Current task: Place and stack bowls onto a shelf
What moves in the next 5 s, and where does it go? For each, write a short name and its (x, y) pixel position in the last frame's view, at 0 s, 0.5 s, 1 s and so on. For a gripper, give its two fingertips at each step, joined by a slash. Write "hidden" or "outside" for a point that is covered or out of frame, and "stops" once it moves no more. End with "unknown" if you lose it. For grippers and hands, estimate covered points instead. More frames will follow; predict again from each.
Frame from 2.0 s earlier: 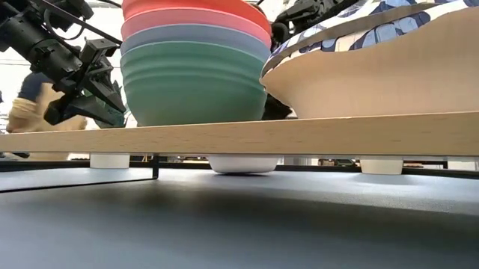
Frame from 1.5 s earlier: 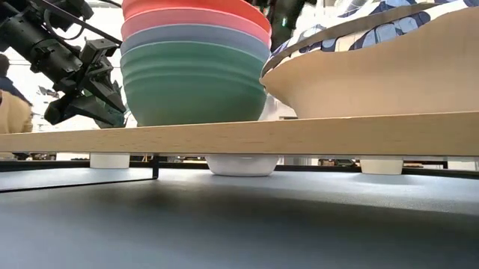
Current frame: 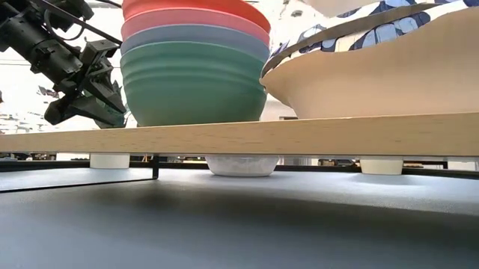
white bowl with blue floral pattern: (346, 2) (352, 20) (360, 31) (369, 37) (378, 43) stops
robot's right gripper: outside outside outside outside/(459, 29) outside (288, 16)/(281, 20) (260, 120)/(252, 119) (256, 165)/(250, 163) (247, 158)/(247, 158) (252, 143)/(251, 143) (250, 161)/(244, 158)

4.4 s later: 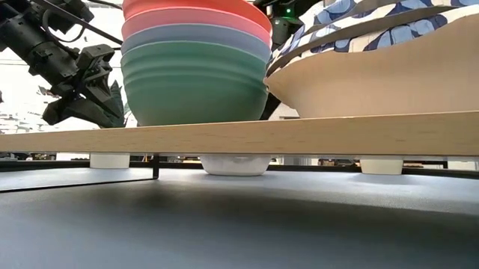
white bowl with blue floral pattern: (235, 153) (236, 153) (238, 149) (236, 129) (266, 26) (347, 3) (353, 8) (360, 19) (370, 29) (374, 31) (374, 31)
robot's left gripper: (113, 125)/(120, 116) (113, 124)/(120, 116) (110, 127)/(117, 119) (110, 127)/(118, 118) (109, 127)/(117, 118) (109, 127)/(117, 118) (109, 127)/(118, 118) (109, 127)/(118, 117) (110, 127)/(118, 117) (122, 110)/(130, 97) outside
robot's right gripper: (248, 143)/(248, 143) (246, 156)/(240, 153) (255, 178)/(250, 175) (257, 151)/(257, 151) (282, 28)/(282, 28) outside (477, 1)/(476, 2) outside/(475, 60) outside outside outside

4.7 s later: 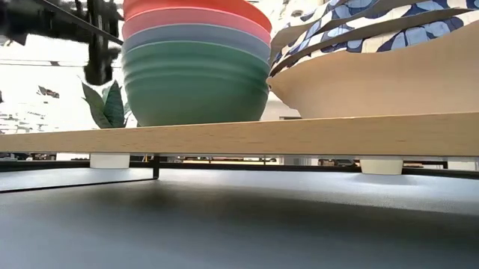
robot's left gripper: (144, 62)/(146, 45) outside outside (96, 32)/(99, 20) (105, 63)/(108, 51) (116, 59)/(107, 42) (123, 75)/(116, 60) (125, 78)/(119, 66) (127, 82)/(123, 71) stops
robot's right gripper: outside outside outside outside outside (403, 3)/(394, 15) (382, 56)/(373, 66) (380, 72)/(372, 80) (380, 77)/(372, 86) stops

